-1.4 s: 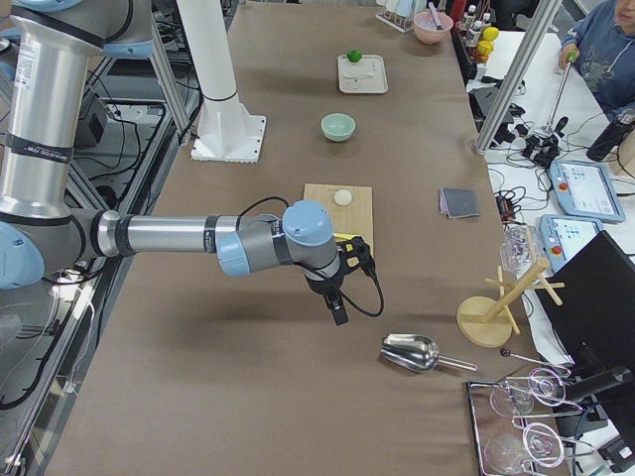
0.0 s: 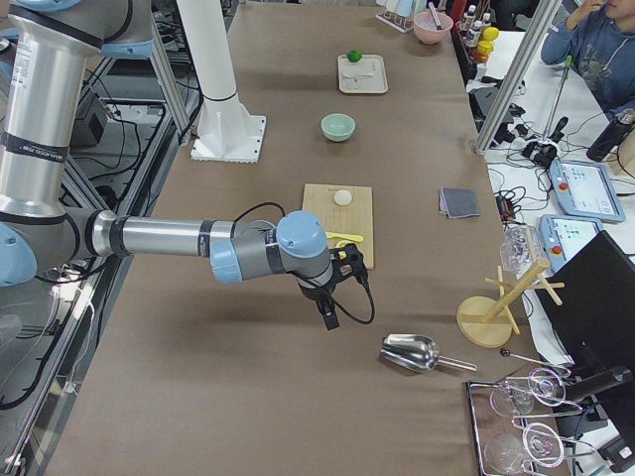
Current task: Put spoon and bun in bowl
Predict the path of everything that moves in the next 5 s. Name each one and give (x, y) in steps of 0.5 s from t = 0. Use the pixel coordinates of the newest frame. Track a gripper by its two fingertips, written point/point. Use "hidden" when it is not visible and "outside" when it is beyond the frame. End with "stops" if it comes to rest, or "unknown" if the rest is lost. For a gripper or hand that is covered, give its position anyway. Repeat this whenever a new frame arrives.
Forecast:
robot's left gripper: outside outside outside outside outside (367, 4)/(366, 12) (374, 40)/(372, 48) (367, 58)/(366, 66) (362, 66)/(361, 72) stops
robot's right gripper: (321, 289)/(332, 322) (321, 287)/(332, 320) (325, 281)/(336, 313) (327, 274)/(339, 306) (333, 260)/(344, 292) (359, 220)/(363, 250) (363, 185)/(365, 209) (360, 174)/(361, 197) stops

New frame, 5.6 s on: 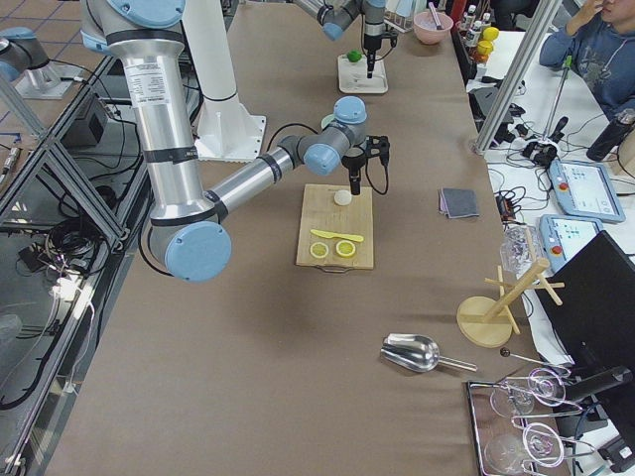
white bun: (342, 197) (342, 197) (342, 197) (342, 197) (342, 197) (343, 193) (349, 166) (342, 137) hidden hidden hidden
white spoon: (358, 75) (358, 90) (357, 104) hidden hidden hidden hidden (348, 125) hidden hidden hidden
robot's left gripper: (370, 74)/(370, 75) (368, 93)/(368, 95) (358, 107)/(358, 109) (353, 116)/(353, 117) (354, 114)/(354, 120) (356, 108)/(355, 117) (359, 89)/(358, 96) (370, 56)/(365, 63) (376, 46)/(369, 53) (375, 44)/(369, 52) (375, 36)/(368, 44)
robot's right gripper: (355, 171)/(356, 193) (346, 176)/(347, 197) (341, 182)/(342, 202) (342, 185)/(344, 204) (346, 188)/(347, 205) (345, 194)/(345, 200) (351, 166)/(352, 170) (347, 129)/(347, 132) (343, 116)/(342, 120) (351, 115)/(348, 134) (364, 161)/(365, 183)

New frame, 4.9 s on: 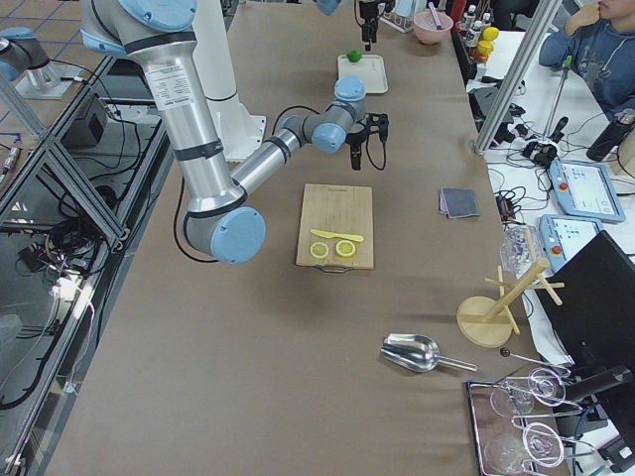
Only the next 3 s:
robot's left gripper: (375, 40)/(369, 48) (373, 21)/(366, 30) outside/(356, 8) outside outside outside outside
robot's right gripper: (358, 146)/(358, 167) (377, 198)/(383, 223) (388, 249)/(398, 278) (387, 269)/(399, 301) (386, 275)/(397, 307) (382, 281)/(392, 313) (377, 288)/(386, 321)

